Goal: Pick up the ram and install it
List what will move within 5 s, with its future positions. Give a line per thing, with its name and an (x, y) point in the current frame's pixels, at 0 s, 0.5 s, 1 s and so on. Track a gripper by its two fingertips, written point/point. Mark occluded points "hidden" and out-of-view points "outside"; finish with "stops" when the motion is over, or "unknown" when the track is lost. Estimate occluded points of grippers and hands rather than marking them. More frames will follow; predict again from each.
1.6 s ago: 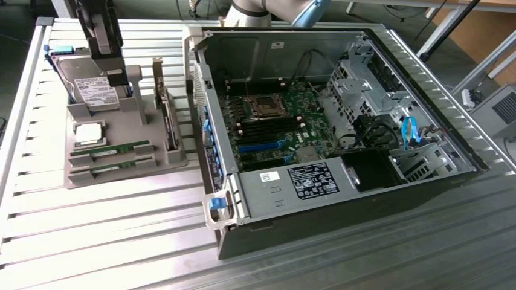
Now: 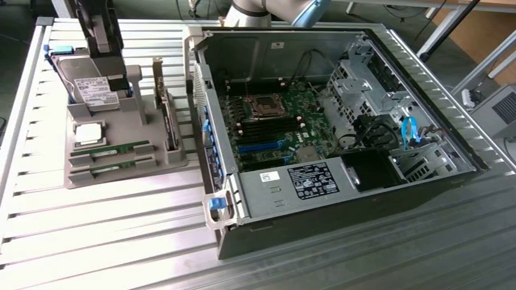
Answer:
robot gripper: (119, 89)/(120, 70) (119, 89)/(120, 71) (118, 90)/(119, 72) (118, 90)/(119, 72) (118, 93)/(119, 75) (119, 96)/(119, 79) (119, 98)/(120, 81) (120, 100)/(120, 83) (120, 103)/(120, 85) (119, 106)/(119, 88) (118, 109)/(118, 91)

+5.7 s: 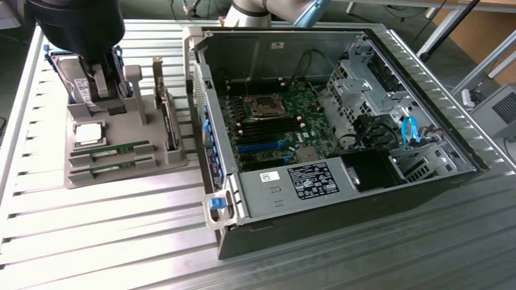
robot gripper: (117, 113)/(117, 96) (117, 116)/(117, 99) (118, 119)/(118, 102) (118, 123)/(118, 106) (118, 127)/(118, 110) (119, 130)/(119, 113) (119, 132)/(119, 116) (119, 137)/(118, 121) (118, 141)/(117, 125) (116, 145)/(116, 129) (115, 147)/(115, 132)

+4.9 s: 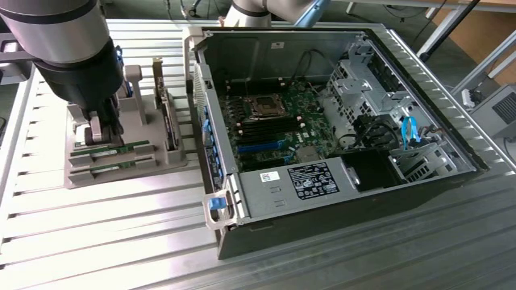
robot gripper: (115, 147)/(115, 131) (114, 149)/(115, 134) (113, 151)/(114, 136) (114, 153)/(114, 138) (114, 155)/(115, 140) (115, 156)/(115, 142) (116, 158)/(116, 143) (116, 161)/(116, 146) (115, 164)/(115, 149) (115, 167)/(115, 153) (116, 170)/(116, 156)

